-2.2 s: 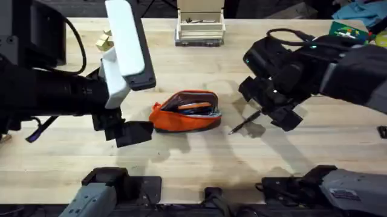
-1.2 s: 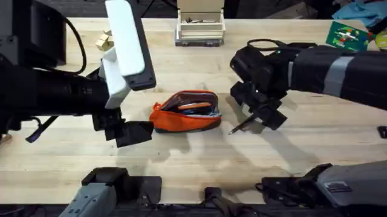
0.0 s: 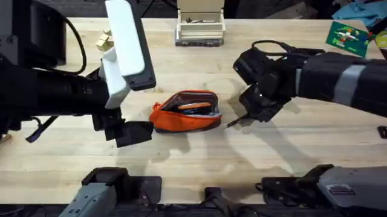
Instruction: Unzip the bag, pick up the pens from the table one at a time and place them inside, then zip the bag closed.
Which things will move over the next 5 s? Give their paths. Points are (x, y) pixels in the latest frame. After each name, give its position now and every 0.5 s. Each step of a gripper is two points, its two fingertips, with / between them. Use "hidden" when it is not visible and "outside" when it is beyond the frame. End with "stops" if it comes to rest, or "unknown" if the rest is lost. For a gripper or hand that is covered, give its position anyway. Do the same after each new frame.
black pen: (242, 119) (241, 105) (230, 100) (212, 101) (201, 102) (195, 105) (189, 108) stops
robot's right gripper: (253, 112)/(253, 112) (258, 94)/(259, 95) (248, 95)/(248, 95) (233, 93)/(233, 93) (216, 97)/(216, 97) (208, 97)/(208, 97) (205, 101)/(205, 101) (197, 88)/(210, 114) (195, 89)/(211, 112) (192, 80)/(216, 97) (189, 75)/(219, 81)

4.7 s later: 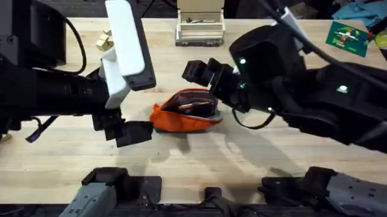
robot's left gripper: (146, 84)/(155, 121) (133, 80)/(146, 115) (137, 88)/(142, 120) (132, 92)/(135, 122) (134, 91)/(136, 121) (127, 93)/(131, 122) stops
robot's right gripper: (192, 77)/(218, 92) (189, 75)/(219, 79) (179, 84)/(208, 76) (173, 98)/(197, 79) (172, 86)/(197, 64) (162, 83)/(187, 62) (145, 110)/(163, 80) (143, 111)/(159, 84) (143, 113)/(161, 95) (150, 107)/(156, 102) (152, 104)/(152, 104)

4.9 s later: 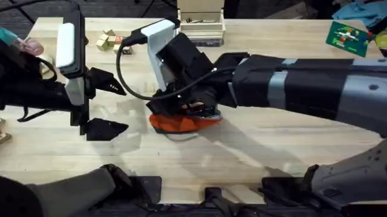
robot's left gripper: (126, 94)/(130, 123) (128, 89)/(133, 119) (130, 87)/(135, 116) (130, 87)/(135, 116) (130, 87)/(135, 116) (122, 88)/(129, 116) (116, 88)/(124, 117) stops
robot's right gripper: (152, 104)/(153, 104) (154, 92)/(154, 92) (157, 82)/(157, 82) (152, 84)/(165, 76) (149, 102)/(171, 85) (135, 112)/(157, 84) (132, 113)/(155, 85) (136, 118)/(158, 94) (139, 121)/(157, 100) (148, 110)/(149, 109) (151, 106)/(151, 106)

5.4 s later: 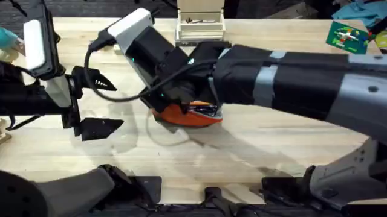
robot's left gripper: (116, 89)/(124, 118) (120, 78)/(131, 107) (119, 77)/(131, 106) (134, 84)/(140, 108) (151, 89)/(152, 112) (160, 87)/(161, 111) (161, 95)/(161, 98) (162, 96)/(162, 96) stops
robot's right gripper: (152, 94)/(152, 94) (154, 87)/(154, 87) (154, 87)/(154, 87) (154, 87)/(154, 87) (154, 87)/(154, 87) (154, 87)/(154, 87) (154, 87)/(154, 87) (157, 86)/(157, 86) (169, 82)/(169, 82) (185, 83)/(185, 83) (200, 81)/(200, 81)

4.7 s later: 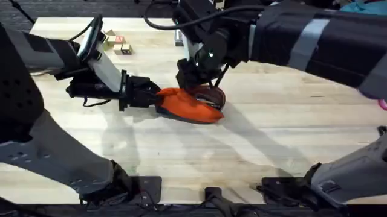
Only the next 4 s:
robot's left gripper: (163, 94)/(163, 94) (164, 93)/(164, 93) (164, 93)/(164, 94) (164, 94)/(164, 94) (164, 95)/(164, 95) (162, 96)/(162, 96) (162, 88)/(163, 105) (161, 86)/(162, 108) (148, 66)/(151, 97)
robot's right gripper: (189, 84)/(190, 84) (211, 79)/(211, 79) (228, 79)/(228, 79) (232, 85)/(233, 85) (236, 89)/(236, 89) (243, 77)/(275, 76) (254, 72)/(288, 73) (270, 73)/(308, 72) (284, 79)/(323, 76)

